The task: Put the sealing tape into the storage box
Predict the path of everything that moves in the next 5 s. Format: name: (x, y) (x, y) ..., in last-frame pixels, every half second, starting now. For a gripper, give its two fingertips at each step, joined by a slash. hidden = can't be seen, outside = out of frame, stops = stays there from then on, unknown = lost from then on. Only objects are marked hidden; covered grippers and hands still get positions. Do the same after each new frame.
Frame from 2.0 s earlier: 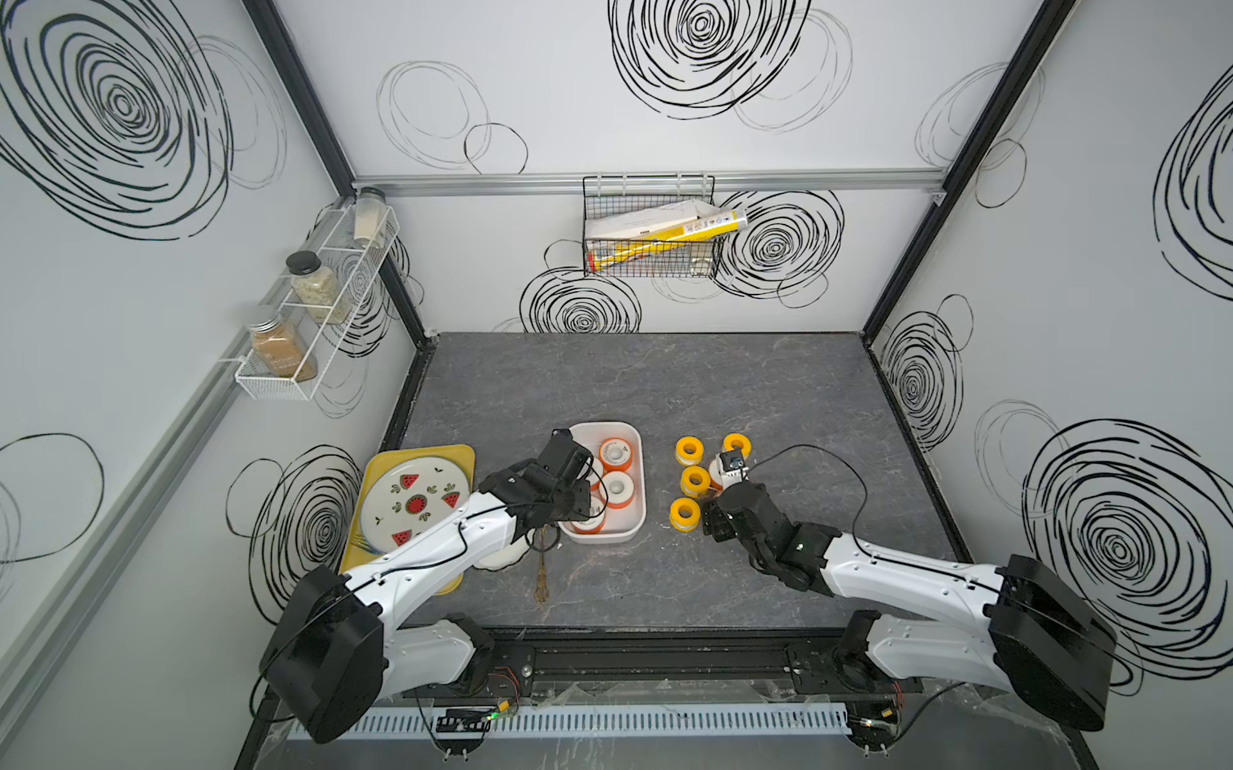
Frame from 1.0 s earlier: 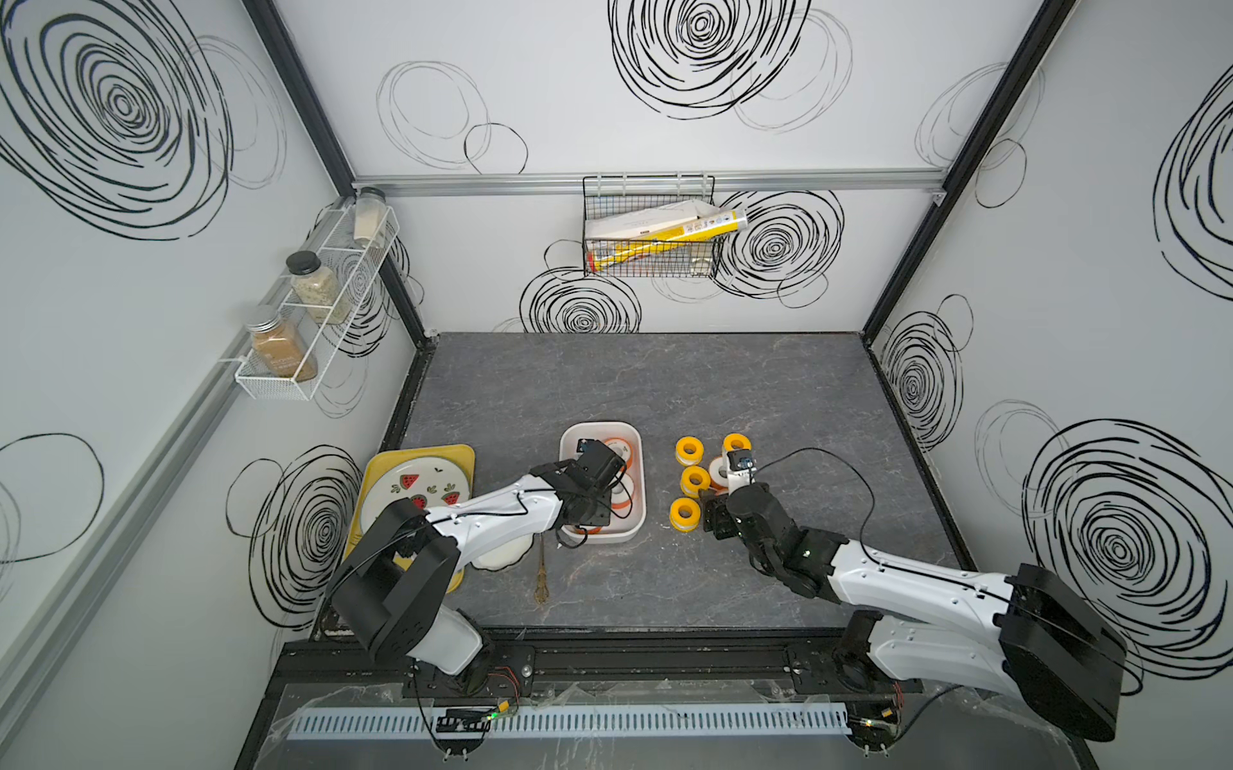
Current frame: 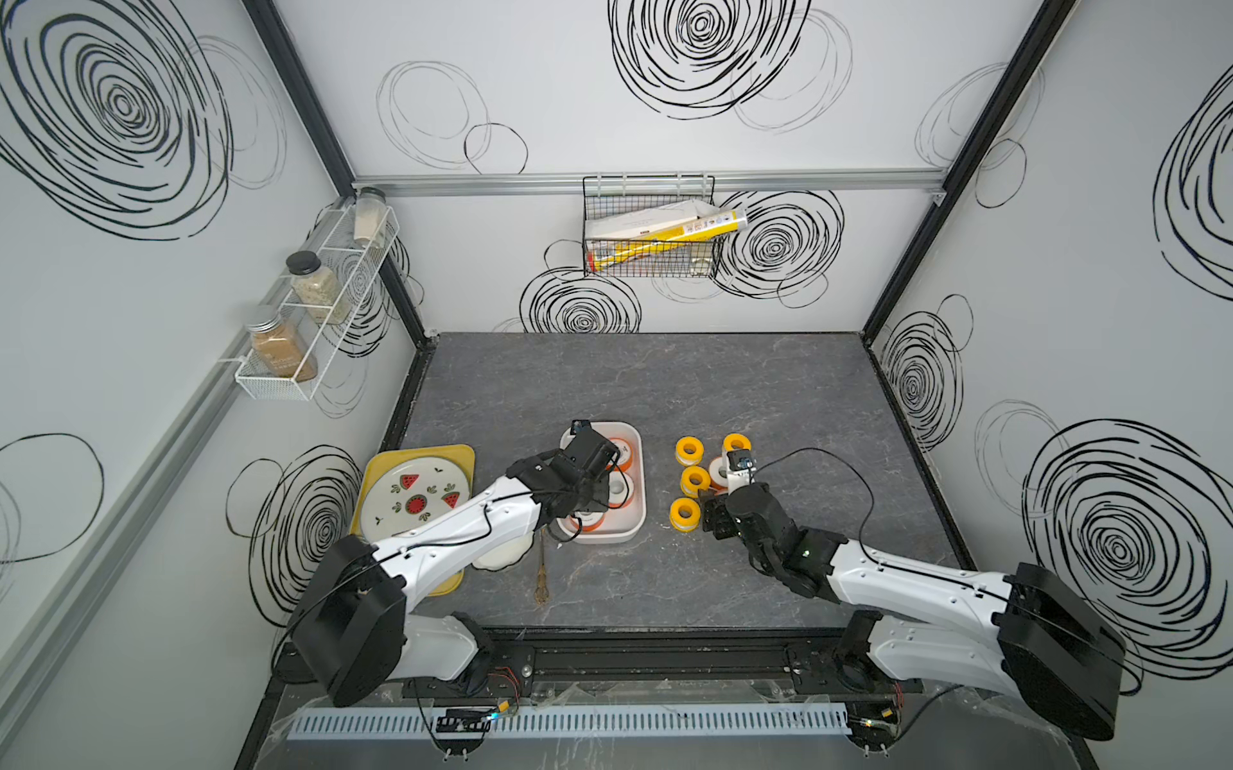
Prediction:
robot's left gripper: (577, 488)/(601, 489) (549, 477)/(579, 478) stops
robot's right gripper: (700, 491)/(737, 484) (701, 469)/(744, 465) (704, 453)/(749, 453) (706, 461)/(748, 462) (712, 465)/(750, 467) (715, 467)/(748, 469) (717, 456)/(749, 459) (663, 443)/(695, 438) (600, 448)/(631, 438) stops

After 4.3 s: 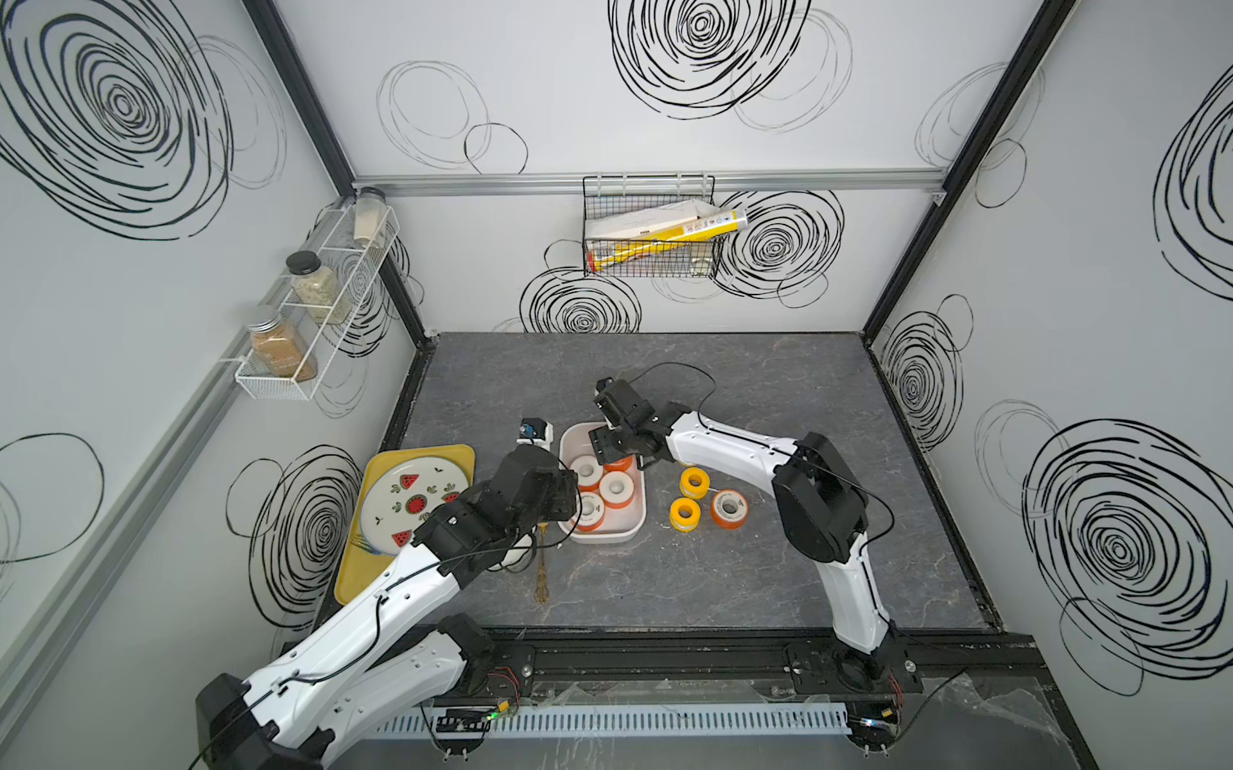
robot's left gripper: (545, 477)/(576, 478) (546, 477)/(576, 478) (546, 477)/(576, 478) (546, 477)/(577, 478) (545, 477)/(576, 478) (545, 477)/(576, 478) (546, 478)/(577, 478) (566, 484)/(599, 487) (672, 479)/(706, 494) (717, 502)/(748, 523) (709, 507)/(740, 528)
robot's right gripper: (596, 443)/(625, 432) (596, 445)/(626, 433) (595, 445)/(629, 430) (597, 442)/(632, 427) (622, 421)/(661, 408) (712, 467)/(755, 459) (760, 496)/(800, 500) (780, 492)/(813, 499) stops

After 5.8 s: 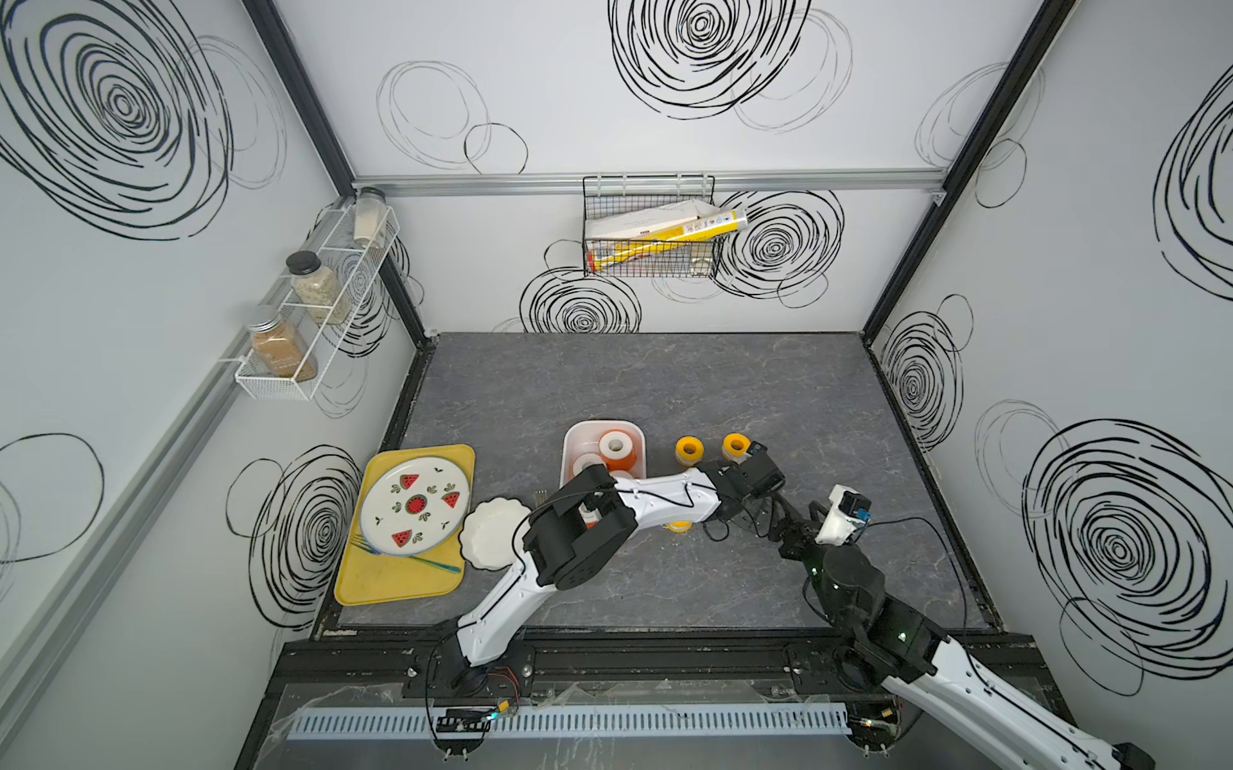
robot's left gripper: (718, 489)/(756, 512) (725, 485)/(756, 503) (720, 475)/(753, 492) (664, 446)/(699, 458) (577, 463)/(612, 466) (570, 464)/(604, 466) (575, 462)/(608, 464) stops

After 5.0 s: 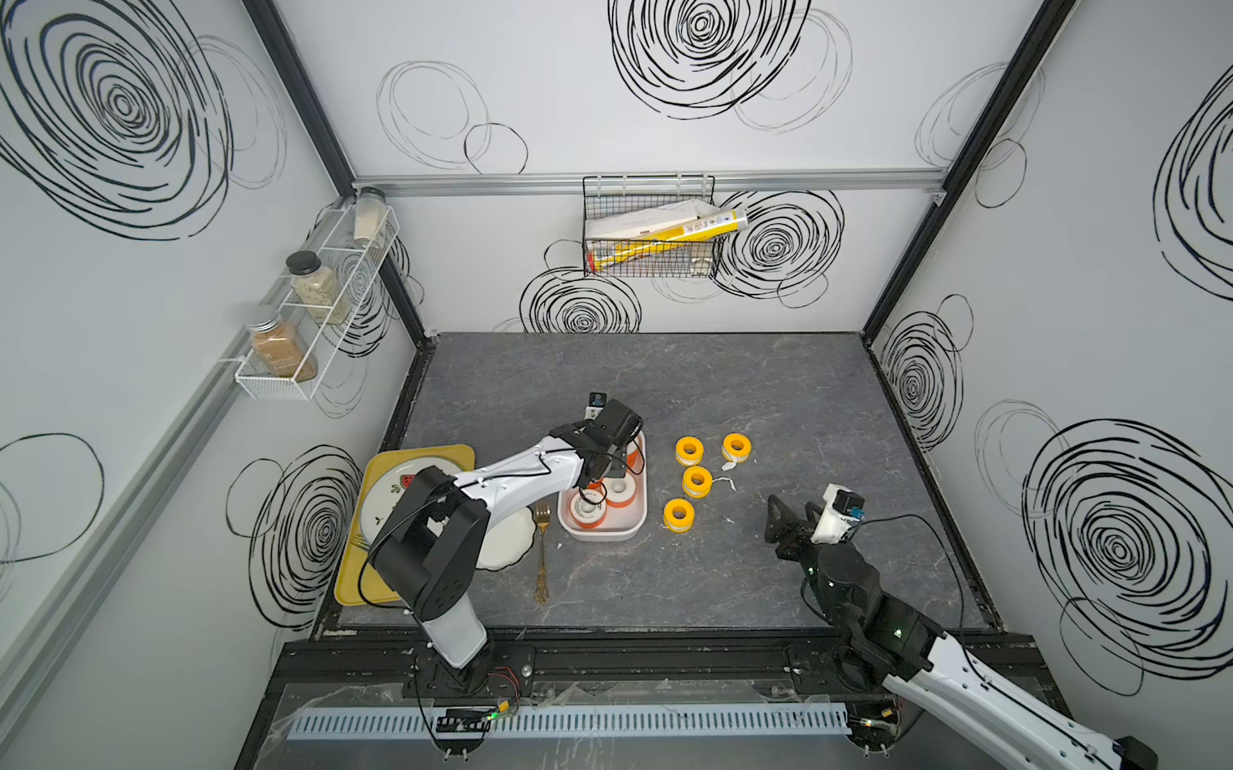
robot's left gripper: (574, 454)/(612, 457) (571, 457)/(611, 461) (571, 458)/(608, 462) (569, 458)/(608, 462) (571, 430)/(615, 430) (530, 461)/(577, 462) (526, 469)/(572, 470) stops
robot's right gripper: (770, 498)/(805, 505) (769, 499)/(804, 505) (768, 499)/(804, 505) (768, 499)/(804, 505) (768, 499)/(804, 505) (759, 497)/(798, 502) (734, 437)/(779, 444) (719, 437)/(761, 438) (719, 444)/(751, 445) (724, 442)/(748, 442) (684, 442)/(708, 438)

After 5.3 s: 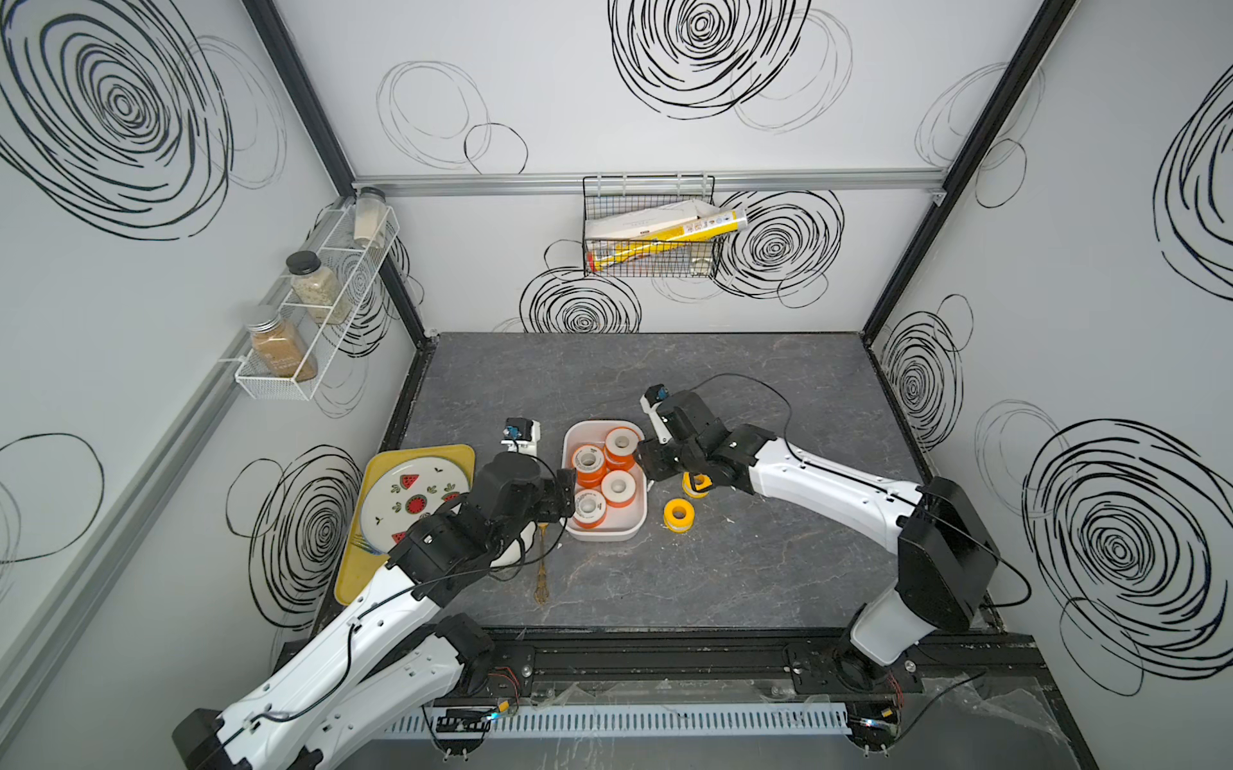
robot's left gripper: (527, 470)/(574, 472) (525, 469)/(572, 471) (525, 469)/(572, 471) (525, 469)/(572, 471) (525, 469)/(572, 471) (526, 470)/(573, 471) (525, 469)/(572, 471) (525, 469)/(572, 471) (533, 472)/(579, 474) (612, 443)/(656, 450) (666, 434)/(707, 444)
robot's right gripper: (637, 455)/(660, 446) (604, 482)/(625, 470) (605, 482)/(627, 470) (603, 483)/(629, 469) (604, 481)/(631, 467) (606, 481)/(636, 465) (641, 470)/(674, 456) (735, 493)/(771, 490) (763, 497)/(798, 502) stops

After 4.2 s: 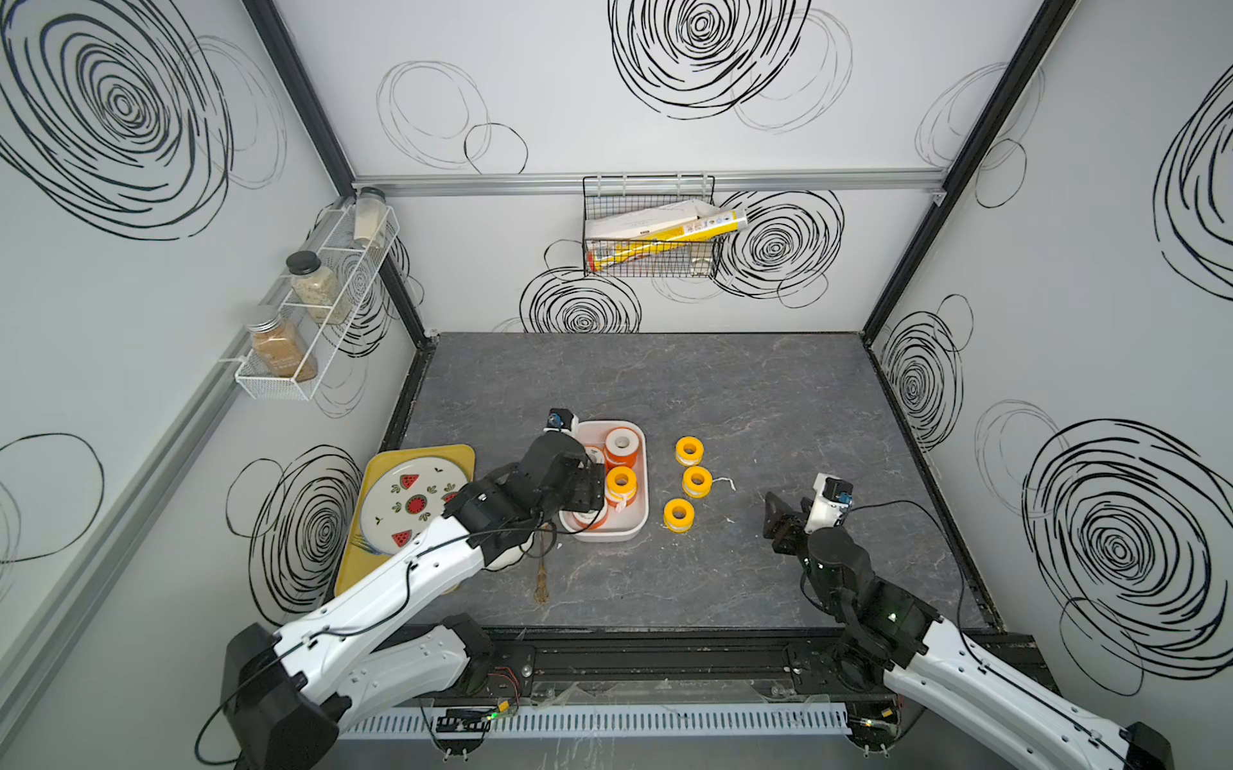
robot's left gripper: (559, 470)/(604, 475) (638, 434)/(680, 443) (673, 437)/(713, 447) (674, 446)/(708, 455) (679, 444)/(703, 451) (675, 417)/(702, 424) (600, 458)/(629, 463) (564, 501)/(593, 502) (572, 498)/(601, 499) (572, 499)/(605, 500) (575, 480)/(612, 481)

